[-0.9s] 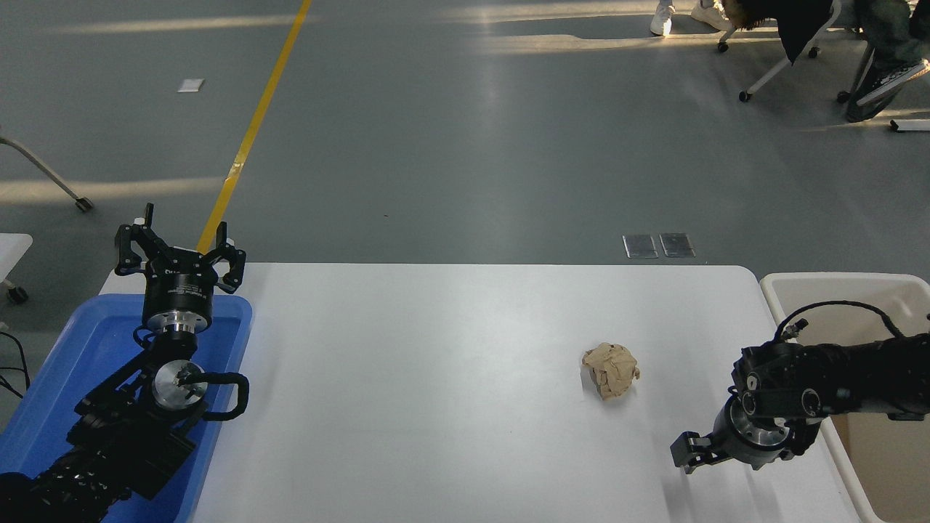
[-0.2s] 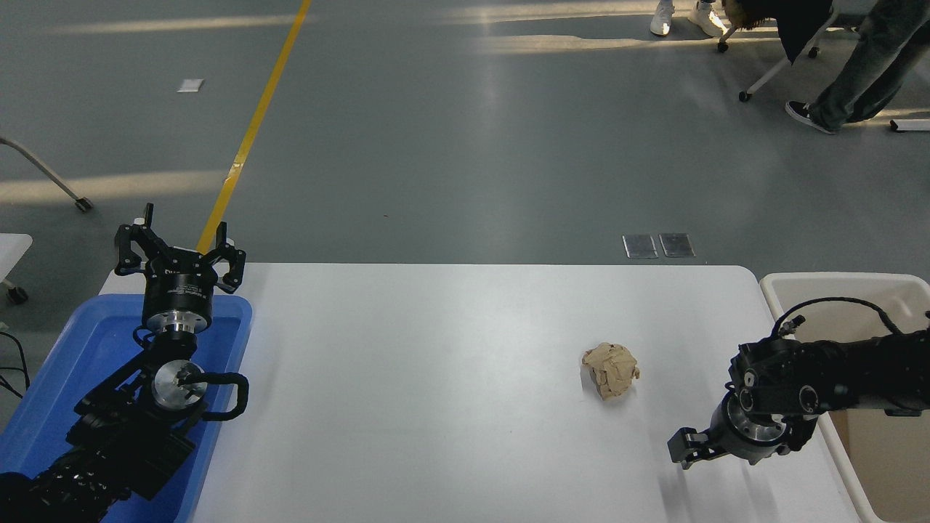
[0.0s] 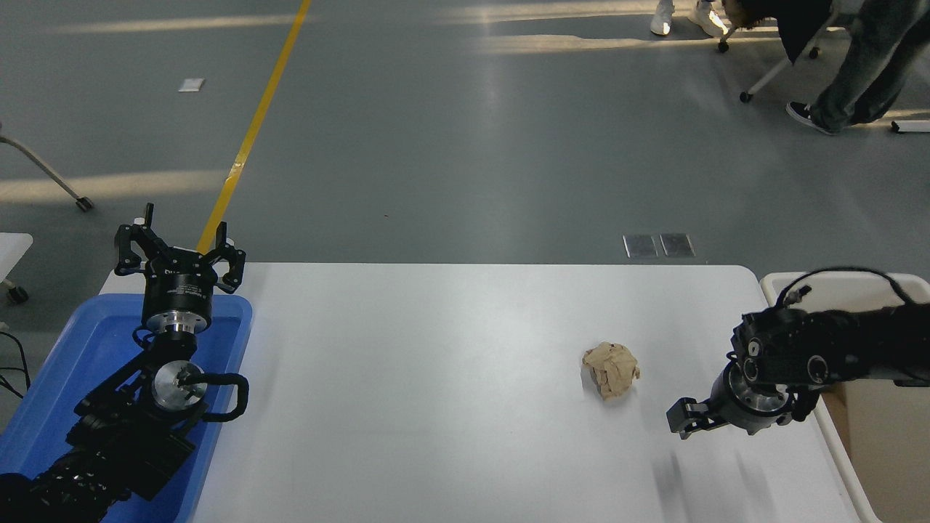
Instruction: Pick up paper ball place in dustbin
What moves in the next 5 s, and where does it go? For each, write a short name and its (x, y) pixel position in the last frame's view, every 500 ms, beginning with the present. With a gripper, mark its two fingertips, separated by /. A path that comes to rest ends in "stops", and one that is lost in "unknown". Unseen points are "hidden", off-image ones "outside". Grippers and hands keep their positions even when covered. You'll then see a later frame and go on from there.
crumpled brown paper ball: (610, 369) (610, 369) (610, 369) (610, 369) (610, 369) (610, 369) (610, 369) (618, 353) (677, 296) (737, 215) (822, 243)
robot's right gripper: (684, 441)/(745, 438) (716, 320)/(787, 314) (692, 243)/(769, 233) (641, 238)/(714, 231) (596, 282)/(656, 277) (594, 337)/(649, 335) (584, 362)/(627, 364) (607, 362)/(607, 362) (673, 288)/(673, 288) (734, 205)/(734, 205) (800, 228)/(800, 228)

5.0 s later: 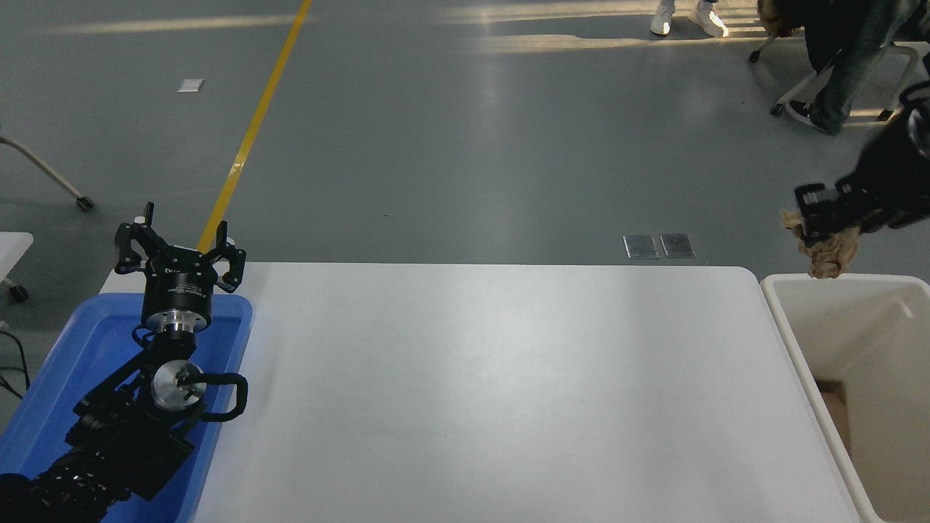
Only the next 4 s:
crumpled brown paper ball: (824, 244) hidden hidden (906, 365) (888, 373) (885, 368) (829, 395) hidden hidden
robot's right gripper: (805, 228)/(805, 228) outside outside (920, 386)/(920, 386) (898, 370)/(898, 370) (865, 354)/outside (863, 353)/outside (806, 325)/(874, 343) (701, 295)/(769, 306)

